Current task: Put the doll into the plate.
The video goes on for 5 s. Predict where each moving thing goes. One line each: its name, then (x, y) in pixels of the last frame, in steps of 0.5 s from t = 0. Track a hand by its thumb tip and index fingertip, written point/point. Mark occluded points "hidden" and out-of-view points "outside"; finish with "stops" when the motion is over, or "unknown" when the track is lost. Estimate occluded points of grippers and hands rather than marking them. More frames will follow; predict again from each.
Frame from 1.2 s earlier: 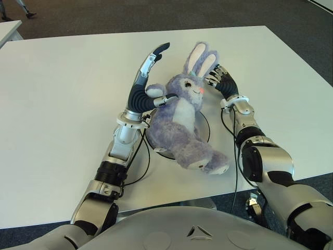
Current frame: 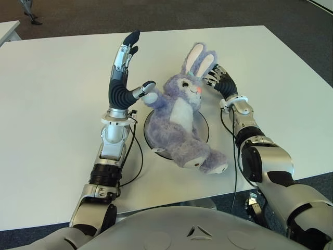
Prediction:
left robot hand: (155, 83)/(139, 31) (140, 76)/(121, 30) (126, 69)/(104, 29) (124, 67)/(103, 34) (125, 68)/(106, 40) (125, 66)/(109, 44) (123, 65)/(109, 50) (123, 66)/(110, 53) (123, 67)/(110, 57) (125, 68)/(112, 58) (127, 69)/(113, 59)

